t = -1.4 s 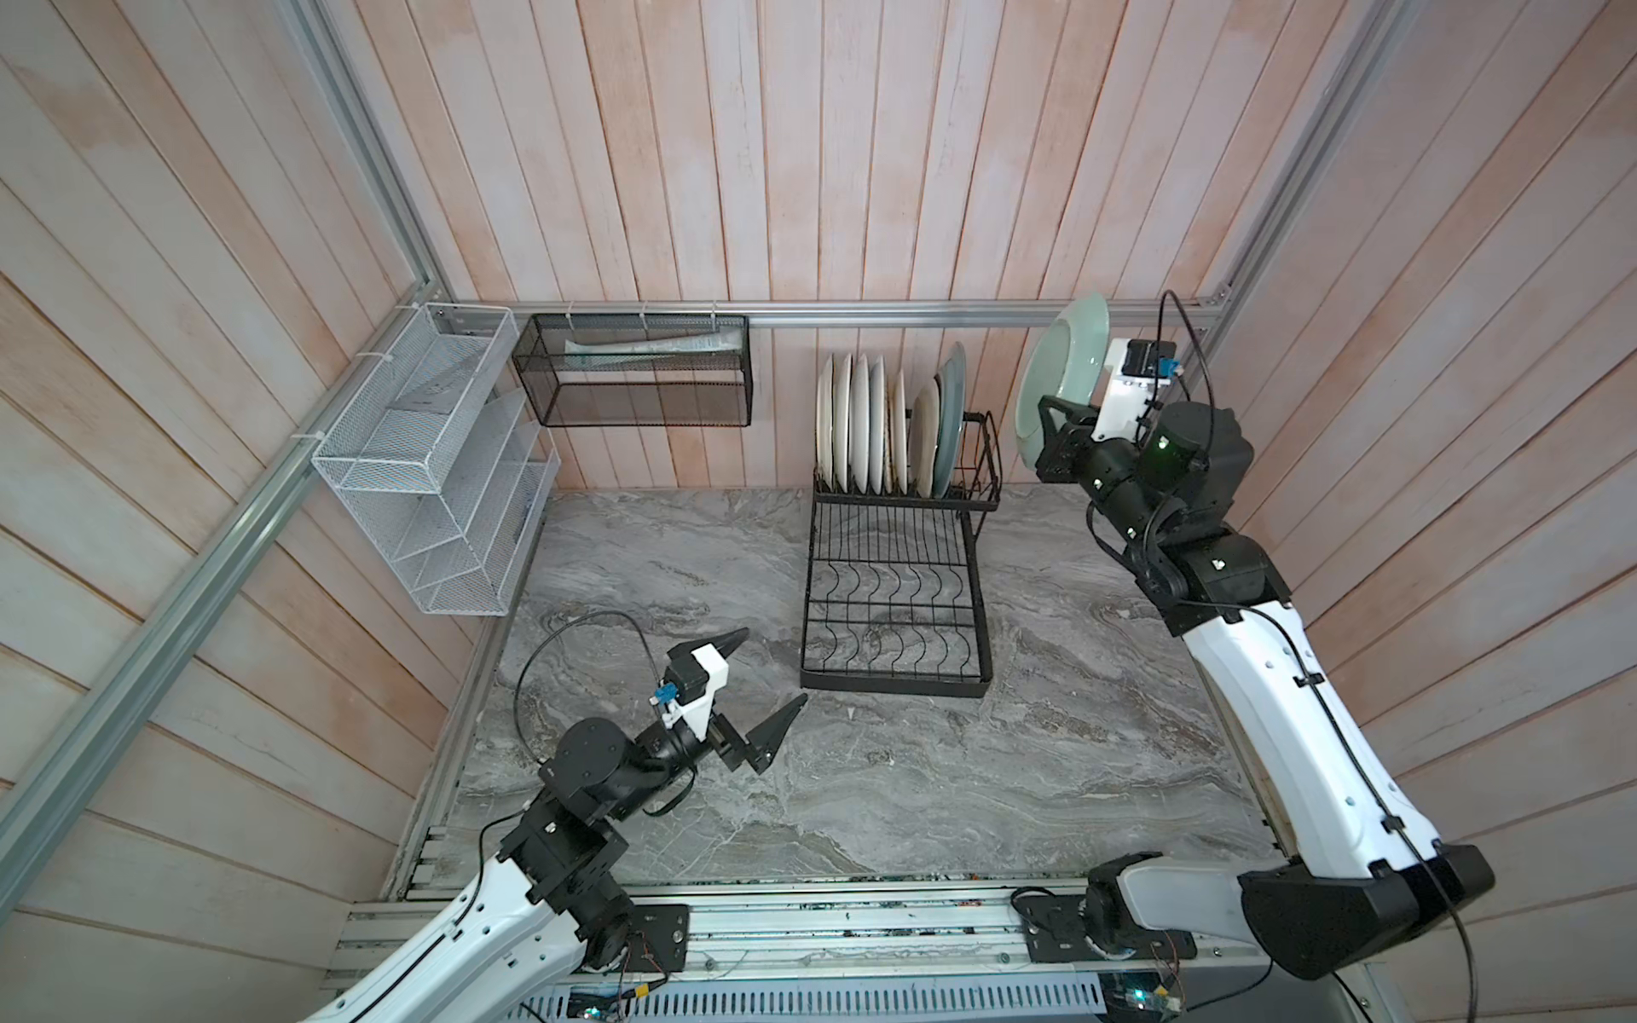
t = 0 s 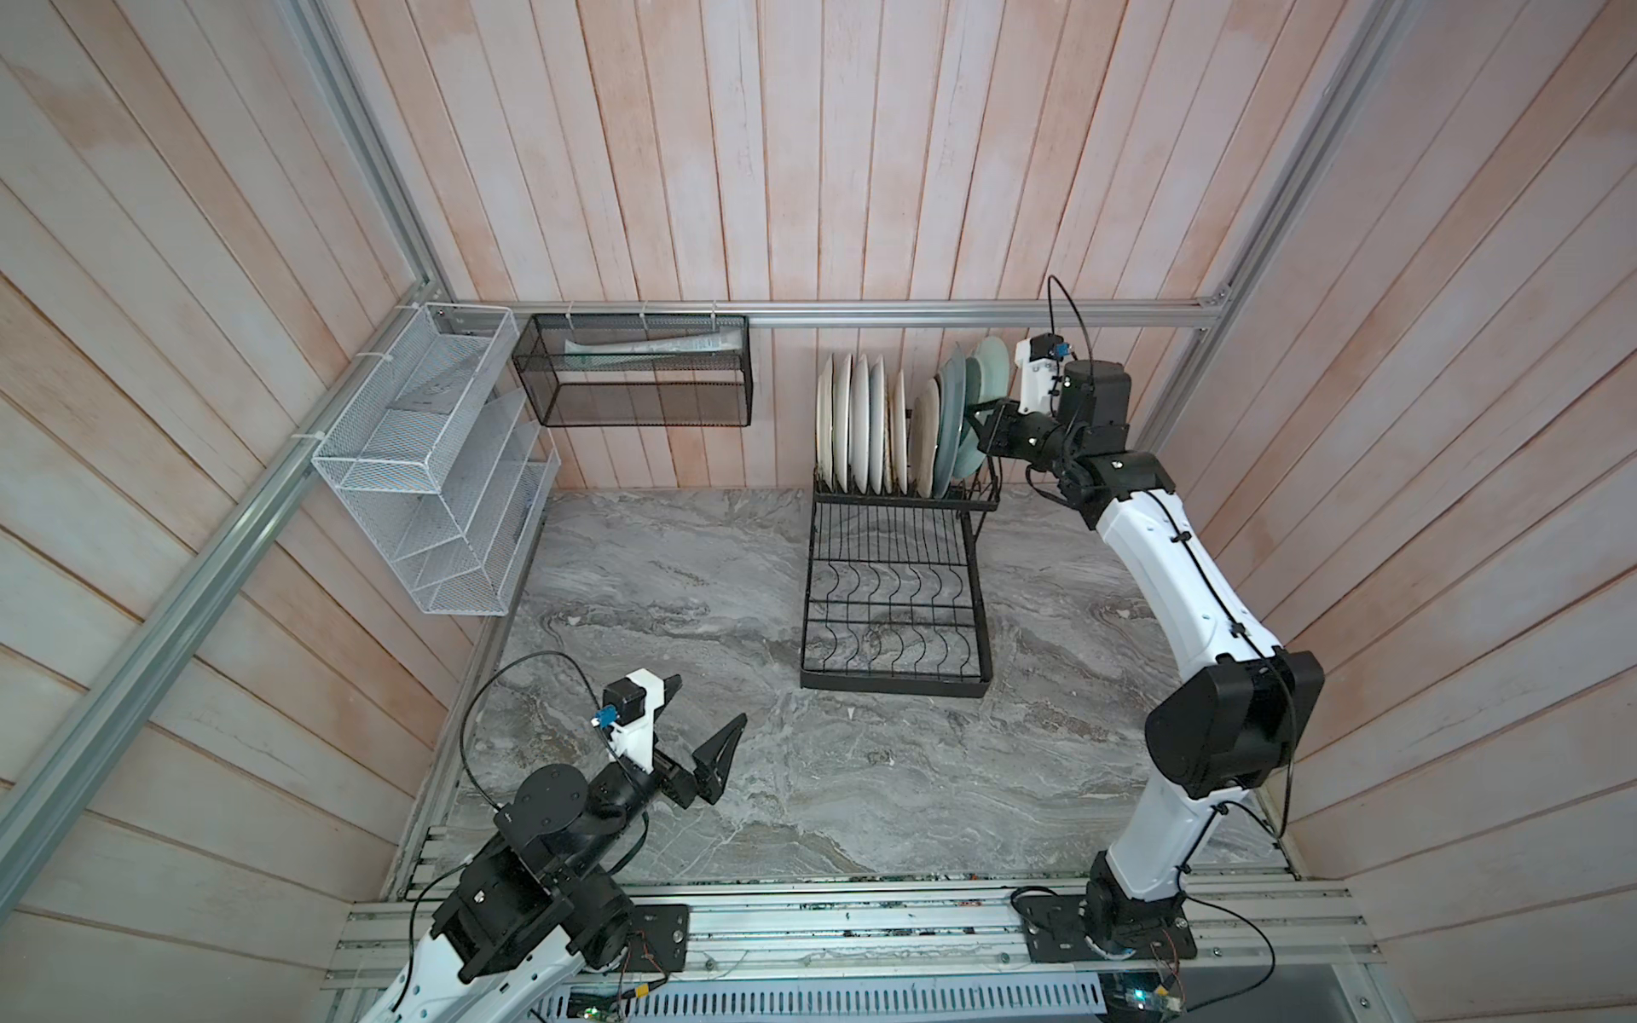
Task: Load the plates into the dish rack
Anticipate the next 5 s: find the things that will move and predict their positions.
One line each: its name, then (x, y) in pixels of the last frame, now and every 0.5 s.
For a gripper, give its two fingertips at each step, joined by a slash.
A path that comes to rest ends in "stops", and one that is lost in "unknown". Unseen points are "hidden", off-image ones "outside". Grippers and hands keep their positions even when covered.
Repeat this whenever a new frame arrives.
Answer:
robot's left gripper: (683, 680)/(745, 717) (682, 679)/(744, 716) (681, 679)/(743, 715) (681, 678)/(743, 714) (680, 678)/(742, 713) (680, 677)/(742, 712) (680, 677)/(742, 712) (680, 677)/(742, 712) (679, 678)/(741, 712) (685, 680)/(747, 704) (670, 651)/(734, 645)
robot's right gripper: (966, 410)/(973, 411) (961, 415)/(968, 416) (959, 415)/(967, 416) (951, 428)/(958, 428) (950, 429)/(958, 429) (956, 411)/(973, 410) (954, 411)/(975, 410) (962, 389)/(1001, 389) (1001, 384)/(1070, 388) (1085, 525)/(1154, 542) (1066, 621)/(1126, 643)

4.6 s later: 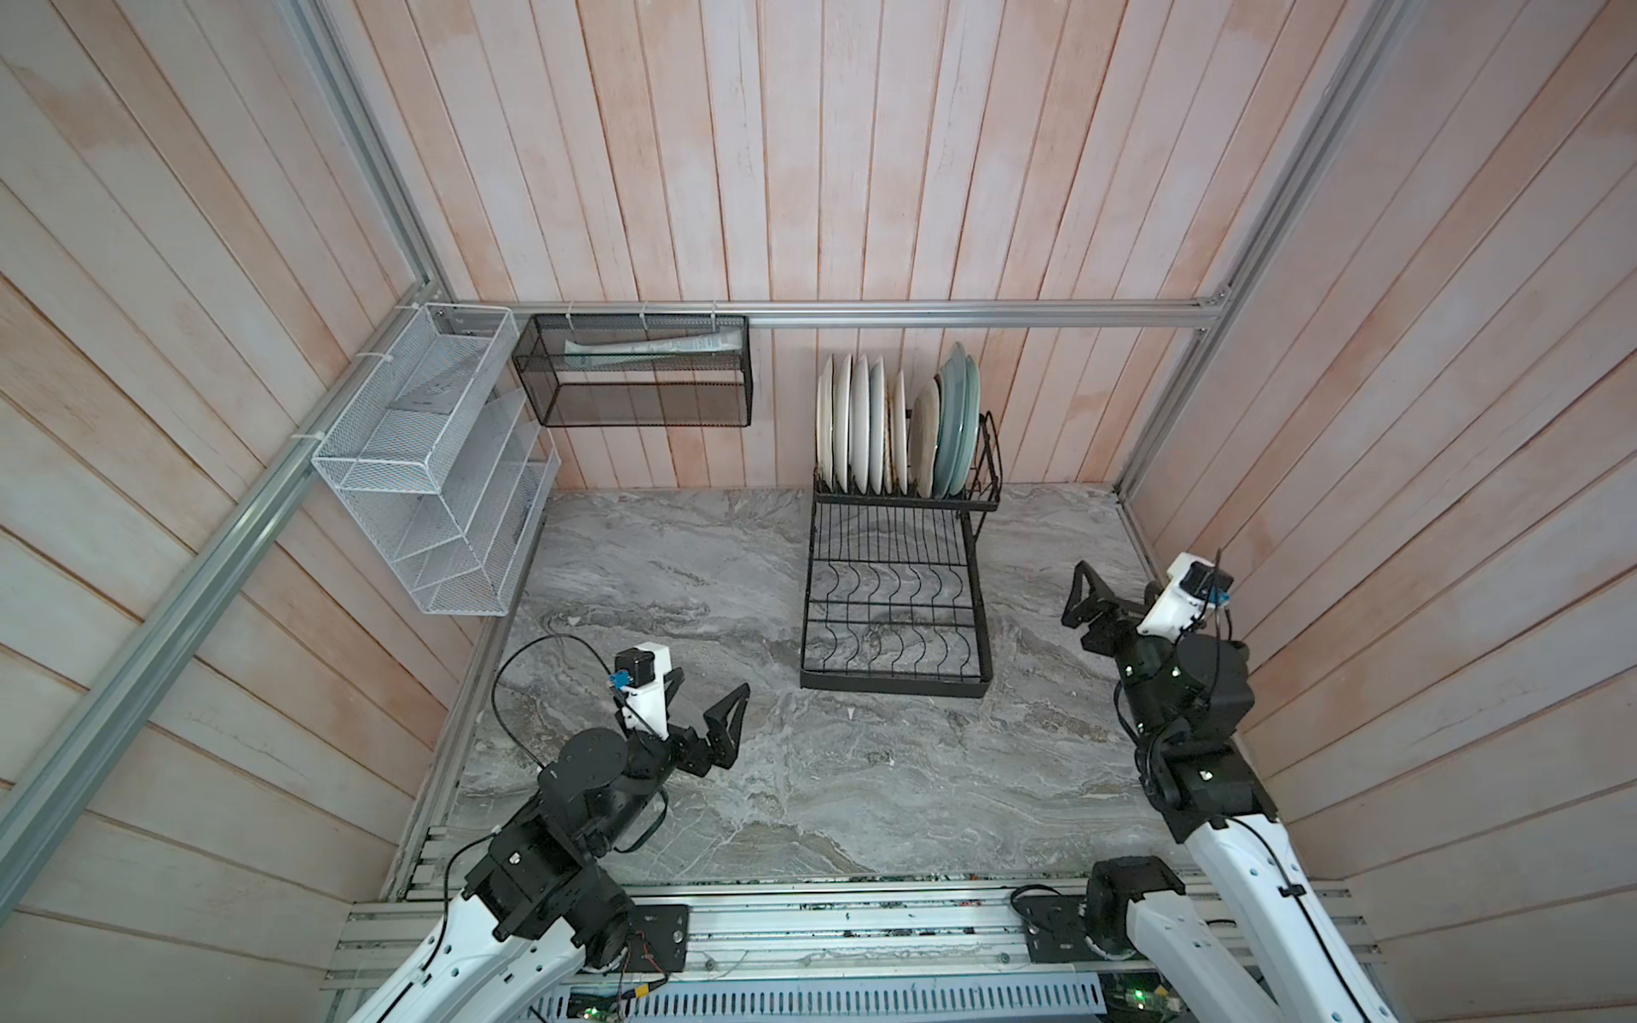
robot's left gripper: (685, 672)/(747, 688) (634, 647)/(697, 629) (571, 675)/(636, 650) (590, 641)/(657, 629) (576, 634)/(641, 621) stops
robot's right gripper: (1082, 563)/(1148, 583) (1068, 625)/(1128, 647) (1082, 638)/(1146, 662) (1079, 633)/(1145, 654) (1069, 638)/(1135, 655) (1063, 612)/(1129, 627) (1060, 611)/(1124, 624) stops

